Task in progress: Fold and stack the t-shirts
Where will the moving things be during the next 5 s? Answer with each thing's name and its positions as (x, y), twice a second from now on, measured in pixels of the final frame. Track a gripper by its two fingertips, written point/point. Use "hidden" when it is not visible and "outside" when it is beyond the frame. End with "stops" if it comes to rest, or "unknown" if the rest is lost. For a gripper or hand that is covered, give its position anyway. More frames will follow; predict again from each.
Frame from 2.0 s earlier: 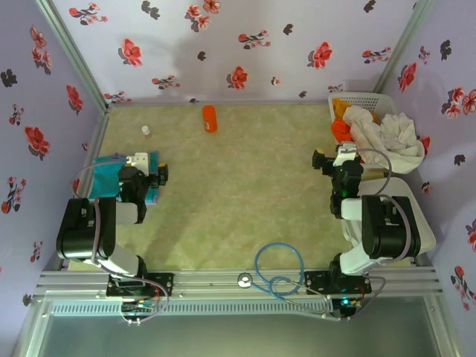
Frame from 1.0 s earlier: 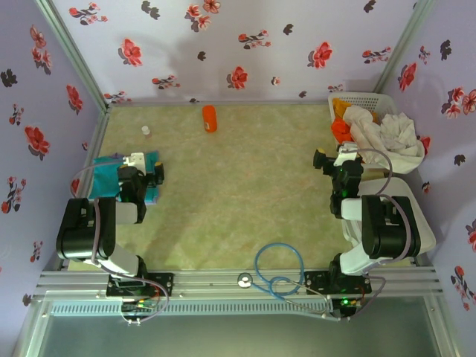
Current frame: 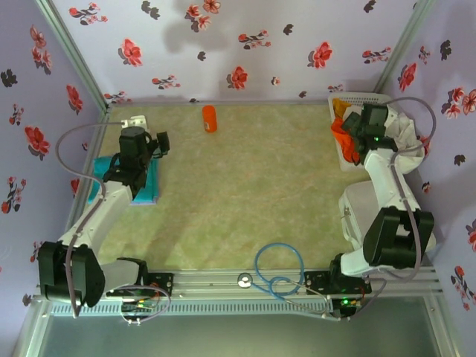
white t-shirt: (384, 139) (384, 139) (383, 139) (380, 140) (378, 141) (346, 152) (293, 169) (241, 186) (231, 189) (231, 189) (234, 186)
robot's left gripper: (135, 138)/(160, 134) (140, 159)/(165, 156) (137, 167)/(163, 165) (138, 168)/(164, 165) (141, 168)/(166, 165) (147, 167)/(171, 163) (151, 165)/(175, 161) (158, 169)/(179, 166) (189, 192)/(207, 191) (214, 199)/(230, 198) (210, 189)/(212, 189)
robot's right gripper: (354, 123)/(377, 139) (371, 148)/(390, 166) (376, 156)/(391, 171) (386, 158)/(386, 158) (389, 140)/(389, 140) (363, 111)/(363, 112) (296, 119)/(297, 118) (243, 174)/(264, 163) (263, 168)/(284, 169) (258, 192)/(276, 191) (283, 183)/(283, 183)

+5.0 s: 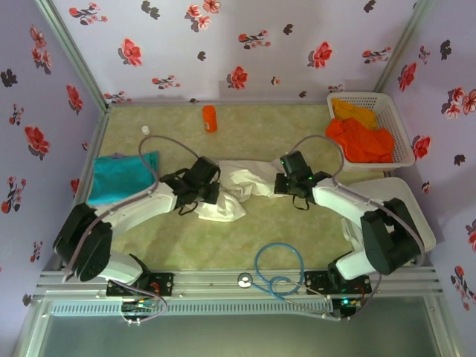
white t-shirt: (234, 186) (243, 171) (238, 184) (237, 190) (236, 191) (236, 193) (235, 195) (240, 195) (240, 195) (240, 195) (256, 188)
robot's left gripper: (211, 190)/(212, 190) (192, 163)/(195, 163) (185, 165)/(188, 167) (179, 181)/(192, 184) (178, 202)/(198, 202) (194, 193)/(194, 193) (220, 138)/(220, 139) (225, 155)/(242, 161) (196, 192)/(214, 194) (210, 215)/(225, 212) (228, 179)/(228, 179)
robot's right gripper: (283, 183)/(283, 183) (300, 154)/(300, 154) (287, 165)/(287, 165) (289, 175)/(314, 177) (272, 173)/(291, 173) (275, 192)/(276, 192) (226, 218)/(237, 212) (250, 181)/(273, 177) (251, 162)/(271, 165) (260, 161)/(261, 161) (284, 149)/(284, 149)

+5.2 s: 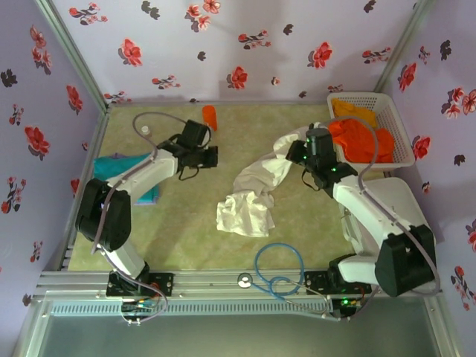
white t-shirt: (262, 186) (263, 190) (256, 184) (248, 179) (240, 173) (240, 173) (240, 173) (239, 173) (237, 170) stops
robot's left gripper: (215, 160)/(215, 160) (206, 201)/(223, 201) (228, 214)/(233, 214) (198, 172)/(199, 172) (179, 162)/(192, 163) (183, 207)/(198, 207) (185, 192)/(198, 190) (191, 183)/(191, 183) (177, 153)/(177, 153) (173, 166)/(187, 164) (190, 200)/(202, 197)
robot's right gripper: (294, 146)/(295, 146) (300, 151)/(300, 151) (300, 157)/(300, 157) (304, 161)/(305, 161) (289, 173)/(306, 184) (286, 168)/(305, 180) (287, 167)/(306, 178) (295, 173)/(302, 177) (304, 156)/(304, 156) (296, 143)/(316, 157) (296, 158)/(315, 170)

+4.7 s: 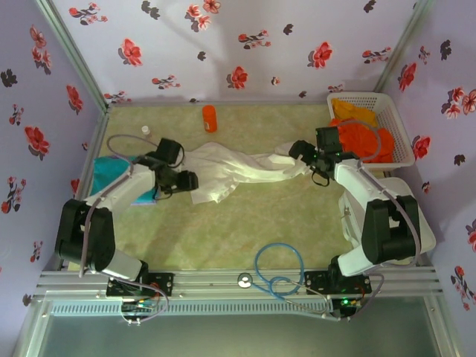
white t-shirt: (239, 168) (239, 168) (239, 167) (240, 167) (239, 168) (240, 180) (240, 191) (240, 199) (241, 203) stops
robot's left gripper: (180, 188)/(194, 185) (192, 201)/(202, 199) (200, 189)/(200, 189) (199, 176)/(199, 176) (195, 179)/(195, 179) (188, 181)/(188, 181) (178, 197)/(178, 197) (174, 237)/(184, 232) (177, 192)/(192, 184) (181, 176)/(196, 172) (200, 177)/(207, 176)
robot's right gripper: (296, 152)/(316, 165) (297, 161)/(314, 173) (296, 164)/(312, 176) (292, 174)/(304, 182) (286, 165)/(292, 170) (293, 169)/(293, 169) (304, 190)/(304, 190) (295, 200)/(312, 208) (295, 179)/(318, 189) (290, 175)/(312, 182) (292, 182)/(301, 185)

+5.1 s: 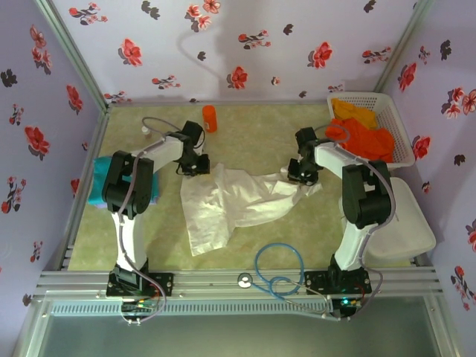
white t-shirt: (240, 203) (237, 177) (244, 191) (249, 202) (249, 202) (249, 201) (245, 198) (252, 203) stops
robot's left gripper: (204, 174)/(207, 173) (193, 146)/(193, 146) (182, 215)/(190, 214) (186, 176)/(200, 174) (200, 170)/(212, 168) (214, 171)/(214, 171) (197, 152)/(197, 152) (187, 221)/(190, 220) (170, 204)/(183, 199) (173, 206)/(185, 201) (174, 203)/(180, 200)
robot's right gripper: (293, 181)/(295, 181) (300, 163)/(301, 163) (302, 206)/(318, 213) (300, 177)/(324, 187) (300, 181)/(319, 188) (305, 181)/(306, 181) (315, 172)/(315, 172) (310, 207)/(323, 214) (304, 176)/(323, 186) (307, 182)/(313, 186) (308, 181)/(312, 183)

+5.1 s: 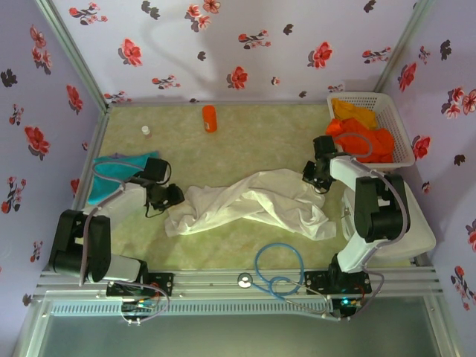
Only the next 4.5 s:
white t-shirt: (254, 205) (254, 203) (245, 183) (246, 170) (250, 161) (250, 161) (250, 161) (249, 161) (246, 163) (243, 164)
robot's left gripper: (174, 202)/(180, 199) (178, 193)/(178, 193) (168, 134)/(168, 134) (164, 100)/(166, 100) (159, 128)/(174, 127) (174, 197)/(190, 194) (182, 205)/(195, 202) (186, 203)/(186, 203) (165, 191)/(165, 191) (161, 214)/(176, 209)
robot's right gripper: (308, 180)/(312, 182) (309, 179)/(311, 180) (313, 145)/(313, 145) (315, 116)/(323, 121) (306, 147)/(324, 159) (310, 175)/(320, 180) (319, 179)/(319, 179) (319, 176)/(335, 187) (310, 178)/(326, 186) (312, 184)/(317, 186)

